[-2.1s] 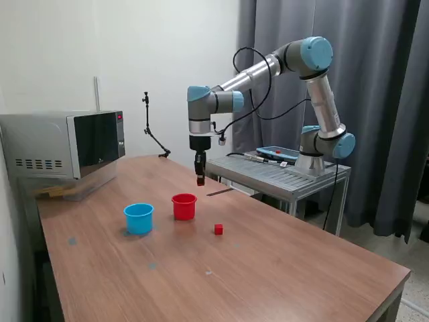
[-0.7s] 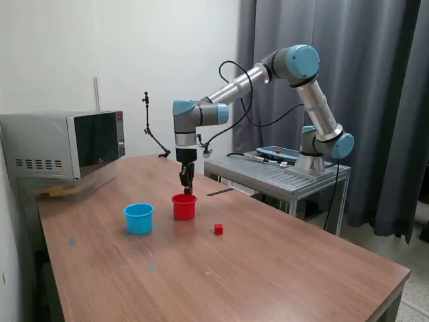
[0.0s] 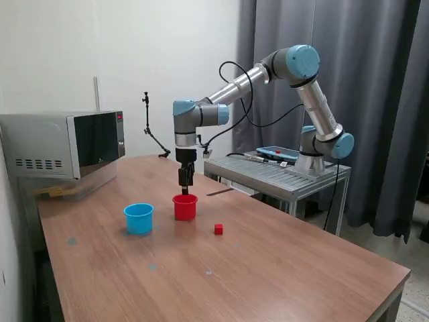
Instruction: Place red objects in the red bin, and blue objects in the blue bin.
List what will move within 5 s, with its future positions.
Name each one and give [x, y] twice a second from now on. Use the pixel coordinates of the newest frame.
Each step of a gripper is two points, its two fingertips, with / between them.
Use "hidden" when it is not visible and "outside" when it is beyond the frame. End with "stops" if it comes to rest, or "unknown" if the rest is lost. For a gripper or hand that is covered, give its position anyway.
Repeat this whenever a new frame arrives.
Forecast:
gripper: [190, 186]/[185, 195] [188, 186]/[185, 196] [202, 193]/[203, 204] [219, 200]/[219, 212] [228, 205]/[227, 217] [227, 208]/[229, 220] [222, 210]/[225, 221] [223, 216]/[226, 227] [224, 221]/[227, 233] [218, 223]/[222, 235] [217, 223]/[220, 235]

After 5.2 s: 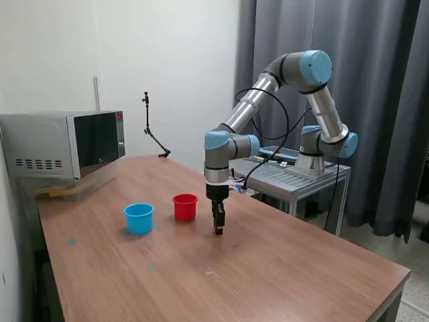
small red cube: [219, 229] [219, 229] [218, 227] [212, 206] [205, 189] [195, 186] [192, 188] [190, 191] hidden hidden hidden
gripper: [218, 228]/[219, 233] [218, 232]/[218, 232] [217, 230]/[217, 230] [212, 202]/[212, 202] [204, 190]/[204, 190] [194, 189]/[194, 189] [188, 193]/[188, 193] [189, 194]/[189, 194] [189, 193]/[189, 193] [189, 185]/[186, 193] [200, 174]/[207, 179]

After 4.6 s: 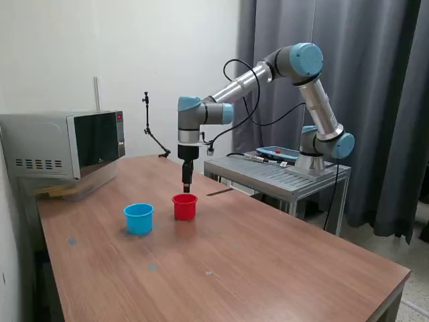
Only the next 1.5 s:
gripper: [189, 184]/[187, 192] [206, 168]/[214, 172] [231, 131]/[247, 131] [254, 102]/[272, 99]

